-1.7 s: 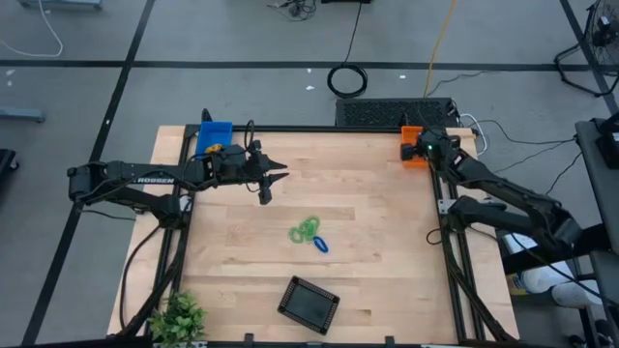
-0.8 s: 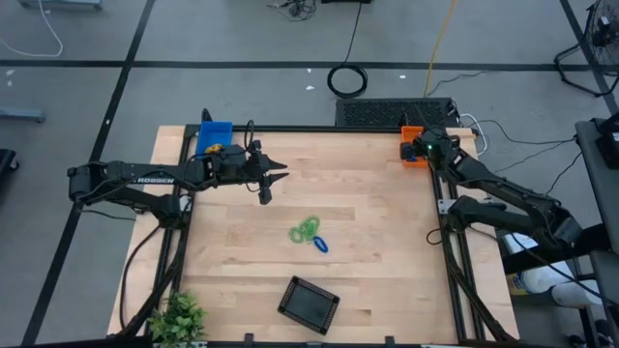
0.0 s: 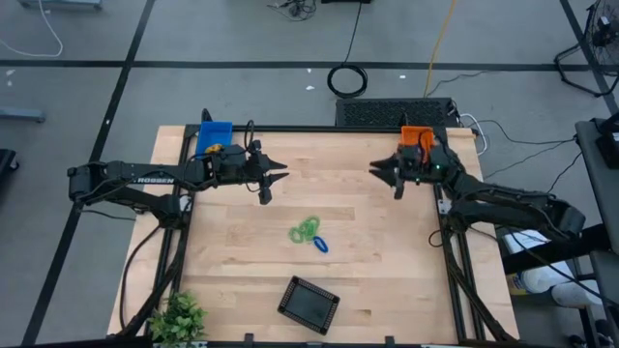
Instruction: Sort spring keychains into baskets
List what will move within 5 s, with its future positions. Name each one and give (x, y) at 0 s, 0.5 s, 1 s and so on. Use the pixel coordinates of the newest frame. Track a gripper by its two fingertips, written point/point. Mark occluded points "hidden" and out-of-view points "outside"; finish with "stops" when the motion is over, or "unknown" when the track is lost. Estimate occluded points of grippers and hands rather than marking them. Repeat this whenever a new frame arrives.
robot's right gripper: (369, 168)/(370, 163) (370, 205)/(368, 199) (373, 232)/(369, 225) (361, 247)/(359, 240) (338, 268)/(335, 260) (324, 265)/(321, 257) (321, 251)/(320, 243) (322, 249)/(321, 242) (321, 250)/(320, 243) (328, 239)/(329, 232) (329, 238)/(330, 231)

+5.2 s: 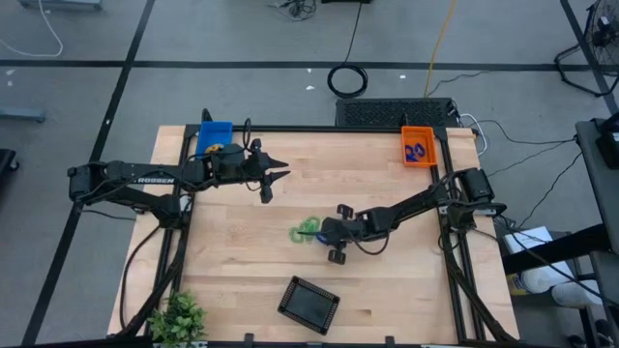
blue spring keychain: (323, 239) (324, 239) (326, 235) (326, 234) (326, 232) (334, 230) (354, 227) (370, 214) (386, 182) (402, 151) (406, 152)
robot's right gripper: (330, 235)/(330, 233) (329, 235)/(329, 234) (329, 232)/(329, 232) (328, 232)/(328, 232) (328, 231)/(328, 231) (335, 228)/(335, 228) (356, 226)/(356, 226) (369, 214)/(369, 214) (380, 177)/(380, 177) (401, 151)/(401, 151) (425, 155)/(425, 155)

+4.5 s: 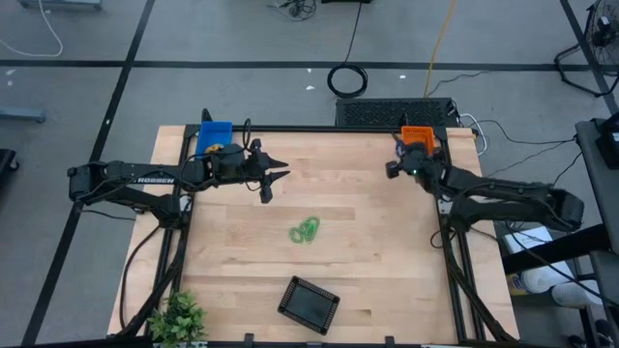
blue spring keychain: (402, 151) (406, 152) (410, 152) (413, 153) (416, 155) stops
robot's left gripper: (289, 165)/(290, 171) (288, 165)/(290, 171) (289, 165)/(290, 171) (289, 165)/(290, 171) (289, 165)/(290, 171) (289, 165)/(290, 171) (295, 202)/(295, 207) (307, 212)/(308, 218) (308, 217)/(309, 228) stops
robot's right gripper: (401, 151)/(401, 151) (425, 155)/(425, 155) (425, 160)/(426, 159) (422, 159)/(426, 159) (389, 152)/(393, 151) (367, 195)/(366, 190) (362, 213)/(361, 208) stops

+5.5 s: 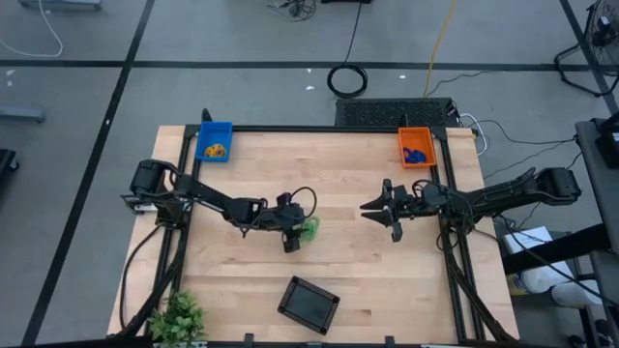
green spring keychain: (309, 232) (309, 232) (312, 235) (312, 234) (313, 233) (313, 232) (313, 238) (306, 262) (302, 271) (298, 283) (300, 295)
robot's left gripper: (306, 218)/(308, 229) (305, 217)/(307, 229) (310, 222)/(312, 233) (313, 216)/(315, 228) (313, 221)/(314, 223) (320, 219)/(320, 219) (317, 229)/(317, 229) (306, 257)/(306, 258) (303, 266)/(302, 267) (299, 278)/(299, 278) (297, 292)/(297, 292)

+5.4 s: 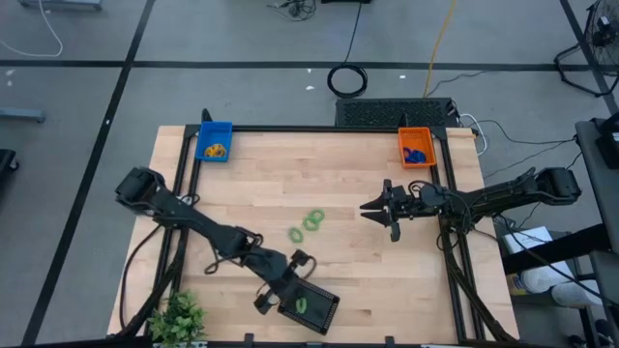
green spring keychain: (301, 304) (307, 304) (313, 303) (319, 302) stops
robot's left gripper: (303, 298)/(303, 298) (307, 294)/(307, 294) (312, 294)/(307, 301) (313, 267)/(309, 276) (295, 225)/(295, 233) (302, 204)/(306, 214) (306, 209)/(309, 219) (307, 213)/(310, 223) (307, 213)/(311, 222) (307, 215)/(309, 223) (308, 219)/(308, 220)

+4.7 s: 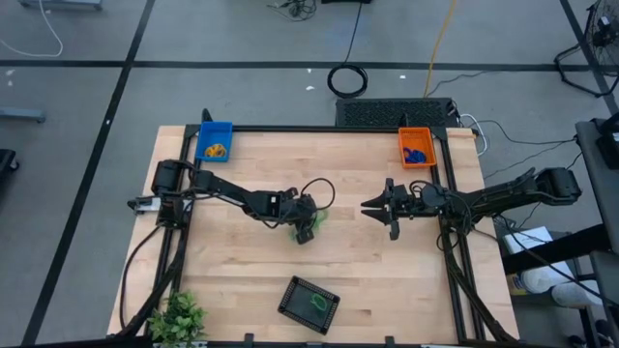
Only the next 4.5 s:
green spring keychain: (311, 223) (311, 223) (310, 224) (308, 225) (307, 228) (307, 242) (306, 259) (305, 271) (302, 285) (299, 298)
robot's left gripper: (307, 217)/(309, 222) (308, 218)/(309, 221) (308, 220)/(308, 221) (308, 220)/(308, 221) (308, 223)/(308, 224) (311, 235)/(311, 236) (312, 257)/(311, 257) (311, 272)/(310, 273) (305, 296)/(304, 297) (305, 296)/(304, 297)

